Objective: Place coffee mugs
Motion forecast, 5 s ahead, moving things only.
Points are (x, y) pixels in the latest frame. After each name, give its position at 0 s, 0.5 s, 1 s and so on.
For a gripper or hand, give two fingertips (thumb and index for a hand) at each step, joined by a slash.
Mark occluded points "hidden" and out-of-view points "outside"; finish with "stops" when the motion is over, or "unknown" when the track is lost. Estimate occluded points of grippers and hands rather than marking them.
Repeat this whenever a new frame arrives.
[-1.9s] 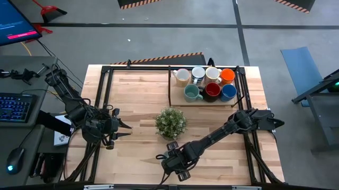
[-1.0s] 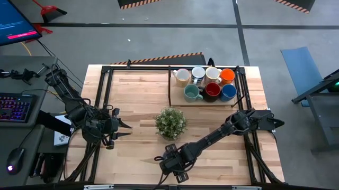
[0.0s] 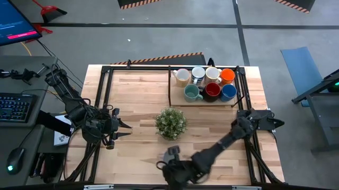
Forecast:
white mug with red pattern: (172, 158) (191, 126) (184, 79) hidden hidden hidden hidden hidden hidden hidden hidden
robot's left gripper: (132, 128)/(131, 133) (132, 128)/(131, 133) (131, 114)/(132, 119) (132, 93)/(134, 97) (140, 81)/(140, 84) (138, 82)/(139, 85) (134, 85)/(134, 88) stops
robot's right gripper: (167, 168)/(167, 168) (187, 132)/(187, 132) (181, 90)/(181, 90) (179, 71)/(179, 71) (181, 79)/(181, 79) (178, 88)/(178, 88) (177, 92)/(177, 92) (177, 95)/(177, 95) (176, 95)/(176, 95) (182, 96)/(182, 96) (181, 93)/(181, 93)

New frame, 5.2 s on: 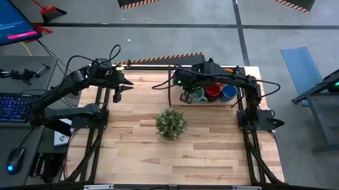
white mug with red pattern: hidden (193, 82) (189, 89) (187, 89) (184, 91) (181, 93) (180, 94) stops
robot's right gripper: (186, 87)/(186, 87) (189, 89)/(189, 89) (185, 94)/(185, 94) (184, 94)/(184, 94) (181, 98)/(181, 98) (180, 101)/(180, 101) (178, 101)/(178, 101) (178, 103)/(178, 103) (178, 103)/(178, 103) (178, 102)/(178, 102) (177, 102)/(178, 100)

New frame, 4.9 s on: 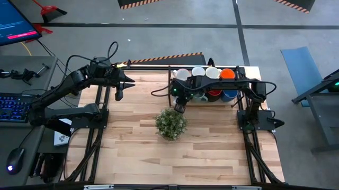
robot's right gripper: (178, 103)/(179, 100) (180, 101)/(181, 98) (180, 93)/(181, 90) (182, 101)/(183, 97) (191, 114)/(191, 111) (201, 118)/(201, 115) (206, 117)/(205, 114) (211, 116)/(210, 112) stops

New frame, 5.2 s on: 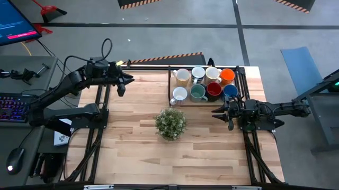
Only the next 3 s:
human hand: outside outside outside outside (1, 160)/(7, 155) (2, 160)/(14, 151) (2, 161)/(13, 151)
robot's left gripper: (133, 77)/(134, 79) (138, 87)/(138, 89) (126, 111)/(124, 114) (130, 116)/(129, 119) stops

